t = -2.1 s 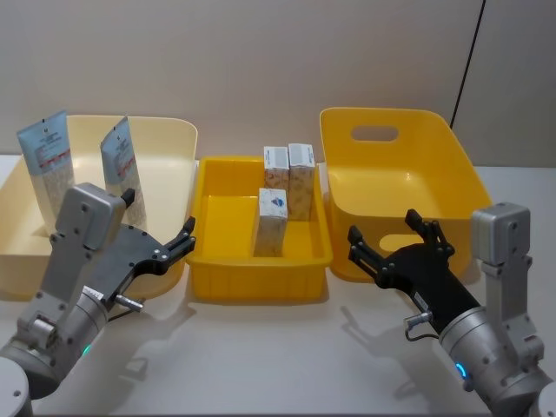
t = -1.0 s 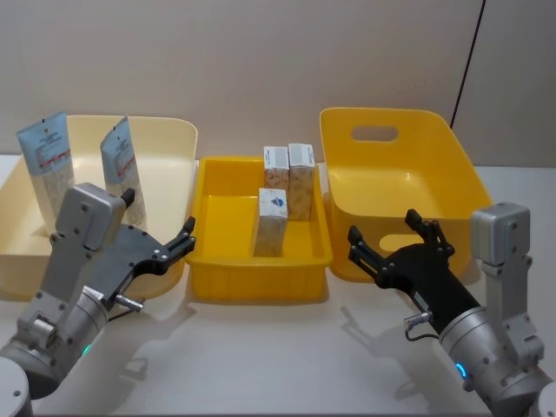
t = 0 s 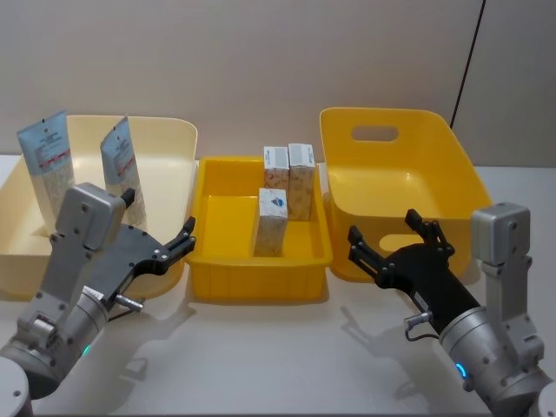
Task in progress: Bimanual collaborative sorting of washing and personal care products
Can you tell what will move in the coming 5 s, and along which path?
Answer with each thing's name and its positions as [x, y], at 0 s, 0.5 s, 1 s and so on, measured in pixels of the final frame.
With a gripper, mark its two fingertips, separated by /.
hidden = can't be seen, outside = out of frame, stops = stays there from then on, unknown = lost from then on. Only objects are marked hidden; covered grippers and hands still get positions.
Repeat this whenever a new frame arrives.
robot's right gripper: [355, 229]/[411, 212] [355, 229]/[411, 212] [343, 228]/[399, 211] [315, 228]/[372, 210] [277, 219]/[335, 204] [250, 220]/[307, 206] [252, 223]/[308, 212] [255, 216]/[312, 207] [255, 212]/[310, 204] [248, 217]/[302, 209] [241, 214]/[289, 208]

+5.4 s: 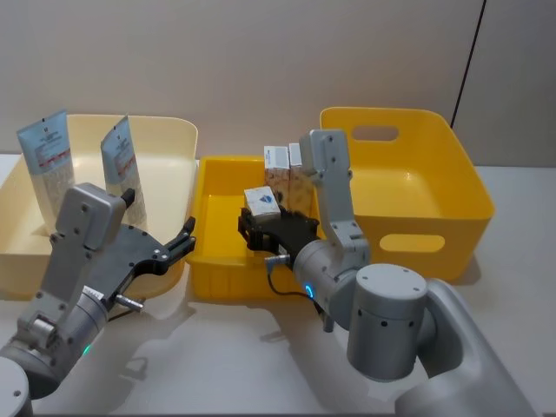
white carton with blue logo: [262, 221] [261, 218] [259, 215] [260, 191] [293, 120] [359, 98] [411, 171] [407, 221] stops
robot's left gripper: [130, 194]/[187, 223] [130, 194]/[187, 223] [130, 194]/[187, 223] [130, 194]/[187, 223] [130, 194]/[187, 223] [130, 194]/[187, 223] [130, 194]/[187, 223] [130, 194]/[187, 223] [125, 186]/[183, 216] [101, 149]/[162, 179] [89, 154]/[149, 174]
robot's right gripper: [248, 212]/[278, 208] [249, 212]/[274, 209] [249, 209]/[273, 206] [252, 174]/[278, 170] [282, 98]/[309, 96] [351, 65]/[379, 65] [427, 87]/[464, 90] [450, 105]/[513, 111] [460, 110]/[524, 117] [463, 112]/[527, 119] [464, 112]/[528, 119]

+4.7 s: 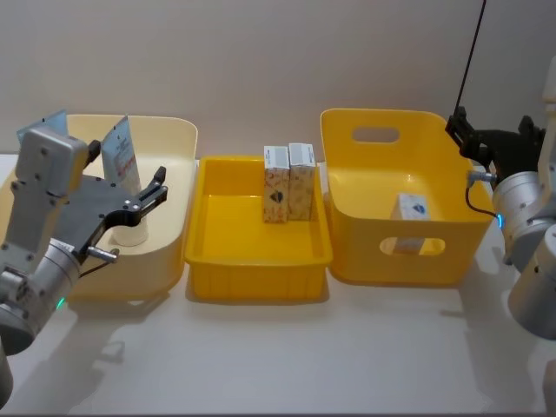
blue and white tube: [124, 181] [124, 181] [124, 181] [124, 181] [125, 180] [128, 179] [128, 179] [128, 179] [127, 179] [126, 177] [119, 170]
robot's left gripper: [95, 147]/[157, 173] [84, 162]/[143, 178] [84, 169]/[138, 183] [98, 165]/[149, 180] [105, 164]/[151, 177] [118, 166]/[141, 173] [122, 168]/[136, 172] [122, 168]/[136, 172] [122, 167]/[136, 171] [121, 165]/[134, 170] [114, 157]/[126, 162]

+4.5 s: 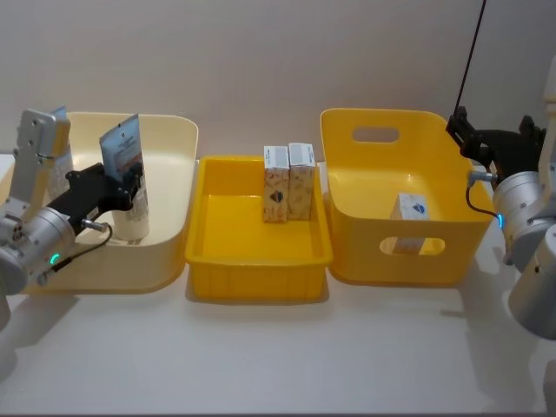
blue and white tube: [126, 177] [119, 170] [119, 153] [128, 122] [134, 110] [140, 104] [146, 93] [157, 67] [163, 50] [161, 47] [160, 46]
blue and white tube: [50, 170] [48, 168] [49, 161] [54, 145] [72, 171] [94, 208] [112, 238] stops
cream plastic bin: [94, 202] [93, 200] [93, 196] [94, 189] [94, 194] [94, 203] [94, 209] stops
robot's left gripper: [121, 165]/[134, 170] [114, 157]/[126, 162] [116, 139]/[128, 144] [125, 105]/[138, 111] [130, 87]/[143, 94] [140, 92]/[151, 100] [147, 76]/[159, 84] [162, 40]/[172, 49] [166, 34]/[175, 43] stops
robot's right gripper: [464, 112]/[528, 119] [464, 112]/[528, 119] [464, 112]/[528, 119] [464, 112]/[528, 119] [464, 112]/[528, 119] [464, 112]/[528, 119] [464, 112]/[528, 119] [450, 109]/[514, 113] [408, 107]/[470, 103] [374, 112]/[435, 104] [325, 118]/[383, 106]

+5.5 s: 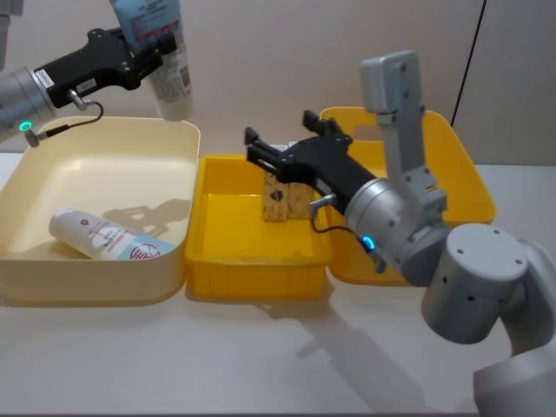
blue and white tube: [160, 46] [157, 49] [169, 75] [185, 73] [208, 69] [223, 78] [231, 84] [235, 88] stops
robot's left gripper: [162, 30]/[172, 40] [161, 35]/[170, 45] [172, 58]/[183, 68] [189, 55]/[199, 65] [213, 49]/[222, 59] [231, 62]/[239, 72] [239, 70]/[246, 79] [241, 74]/[248, 83] stops
robot's right gripper: [250, 133]/[307, 114] [210, 144]/[266, 122] [198, 148]/[254, 125] [200, 153]/[255, 129] [193, 150]/[249, 126] [204, 127]/[260, 103] [233, 110]/[291, 87] [223, 112]/[279, 87] [209, 128]/[263, 101] [221, 129]/[276, 103] [218, 124]/[273, 99]

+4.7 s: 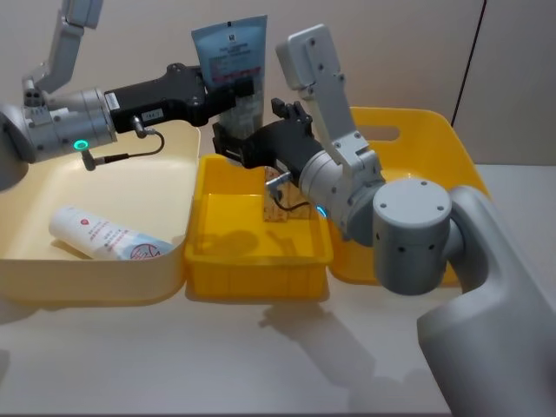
blue and white tube: [235, 91] [234, 92] [234, 92] [234, 91] [234, 90] [234, 90] [234, 90] [234, 90] [235, 90] [240, 88] [257, 83]
robot's left gripper: [243, 75]/[250, 84] [241, 77]/[248, 87] [240, 76]/[247, 86] [240, 76]/[247, 85] [240, 75]/[247, 85] [240, 75]/[247, 85] [240, 75]/[247, 85] [240, 75]/[247, 85] [239, 73]/[250, 87] [234, 65]/[256, 95] [232, 64]/[257, 98]
robot's right gripper: [221, 126]/[276, 101] [217, 123]/[273, 99] [218, 122]/[269, 99] [220, 121]/[266, 100] [222, 120]/[264, 101] [225, 118]/[262, 102] [226, 118]/[260, 103] [227, 117]/[259, 103] [227, 117]/[260, 103] [227, 117]/[260, 103] [262, 109]/[294, 94]

